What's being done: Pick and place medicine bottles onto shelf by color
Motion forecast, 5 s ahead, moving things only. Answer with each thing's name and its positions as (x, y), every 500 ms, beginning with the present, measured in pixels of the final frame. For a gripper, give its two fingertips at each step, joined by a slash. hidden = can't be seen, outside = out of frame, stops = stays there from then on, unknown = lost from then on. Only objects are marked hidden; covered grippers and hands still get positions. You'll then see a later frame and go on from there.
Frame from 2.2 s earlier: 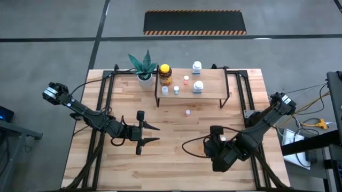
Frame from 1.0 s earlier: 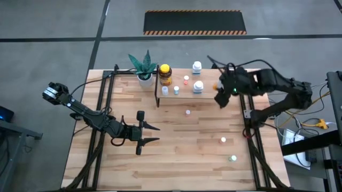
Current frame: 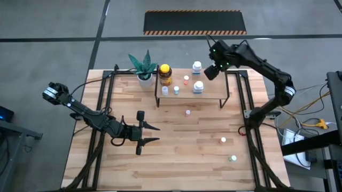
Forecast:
robot's left gripper: (160, 130)/(160, 138) (160, 130)/(160, 138) (160, 130)/(160, 138) (160, 129)/(160, 137) (161, 127)/(161, 135) (164, 128)/(164, 136) (166, 130)/(166, 138) stops
robot's right gripper: (211, 71)/(216, 68) (210, 72)/(215, 68) (211, 76)/(217, 71) (212, 73)/(219, 67) (212, 94)/(215, 87) (209, 104)/(211, 98) (206, 110)/(208, 103) (208, 134)/(207, 127) (205, 150)/(203, 143) (211, 149)/(210, 141) (223, 143)/(224, 135)

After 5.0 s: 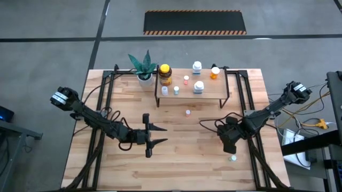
small pink bottle with white cap: hidden (222, 141) (220, 142) (218, 143) (216, 123) (214, 104) hidden hidden hidden hidden (211, 83)
robot's left gripper: (167, 131)/(168, 139) (167, 131)/(167, 138) (167, 131)/(167, 138) (166, 130)/(167, 137) (160, 123)/(162, 131) stops
robot's right gripper: (223, 143)/(224, 135) (223, 144)/(223, 137) (222, 143)/(223, 139) (220, 146)/(220, 142) (212, 131)/(212, 127) (215, 93)/(217, 90) (214, 87)/(216, 84) (212, 84)/(213, 81) (211, 83)/(213, 79) (210, 83)/(212, 79) (212, 82)/(215, 77)

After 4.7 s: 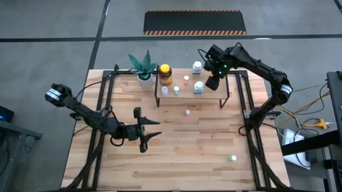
robot's left gripper: (160, 124)/(162, 132) (160, 124)/(162, 132) (160, 124)/(162, 132) (172, 129)/(173, 137) (184, 127)/(187, 134) (180, 120)/(184, 125) (183, 119)/(187, 123) (182, 114)/(188, 120) (183, 112)/(190, 119) (183, 108)/(190, 114) (183, 107)/(190, 112)
robot's right gripper: (209, 83)/(212, 79) (212, 85)/(215, 80) (206, 109)/(206, 104) (205, 124)/(204, 123) (206, 124)/(206, 124) (213, 124)/(213, 124) stops

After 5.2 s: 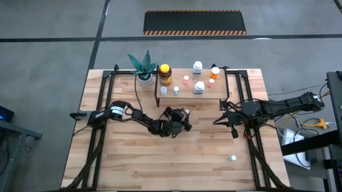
small pink bottle with white cap: (187, 113) (187, 114) (188, 113) (189, 113) (190, 116) (191, 120) (192, 125) (193, 126) (194, 126) (194, 126) (193, 117)
robot's left gripper: (184, 108)/(189, 113) (186, 113)/(188, 115) (186, 112)/(189, 114) (186, 110)/(191, 115) (188, 112)/(189, 113) (191, 119)/(193, 121) (192, 124)/(194, 127) (192, 125)/(194, 128) (193, 126)/(194, 128) (192, 124)/(195, 130) (186, 122)/(189, 130)
robot's right gripper: (212, 124)/(212, 124) (212, 124)/(212, 124) (212, 125)/(212, 122) (212, 126)/(211, 121) (212, 126)/(211, 121) (206, 124)/(205, 118) (193, 128)/(192, 120) (192, 129)/(191, 123) (192, 128)/(191, 124) (192, 128)/(191, 124) (191, 119)/(191, 115)

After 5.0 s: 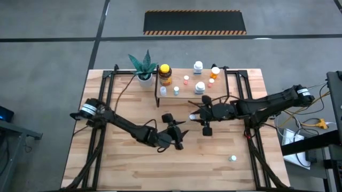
small pink bottle with white cap: (193, 117) (191, 105) (183, 79) (181, 74) (178, 68) (178, 68) (179, 69) (179, 70) hidden hidden (182, 73)
robot's left gripper: (186, 122)/(189, 130) (175, 115)/(177, 123) (165, 107)/(169, 115) (158, 100)/(162, 109) stops
robot's right gripper: (191, 119)/(191, 115) (188, 106)/(189, 102) (180, 81)/(182, 77) (175, 63)/(177, 60) (176, 66)/(177, 63) (175, 68)/(177, 65) (176, 70)/(177, 67) (177, 71)/(178, 68) (177, 71)/(179, 69) (178, 69)/(179, 66) (184, 68)/(184, 68)

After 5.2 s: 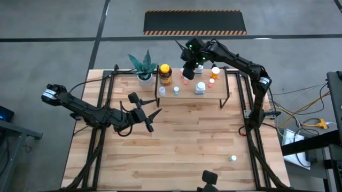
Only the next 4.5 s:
robot's left gripper: (157, 100)/(161, 108) (157, 100)/(162, 108) (158, 101)/(161, 110) (157, 105)/(161, 113) stops
robot's right gripper: (184, 67)/(184, 67) (187, 79)/(187, 79) (209, 123)/(209, 123) (231, 143)/(231, 143) (233, 153)/(239, 149) (233, 162)/(239, 157) (232, 161)/(237, 157) (232, 161)/(235, 158) (224, 158)/(227, 155) (216, 125)/(217, 122)

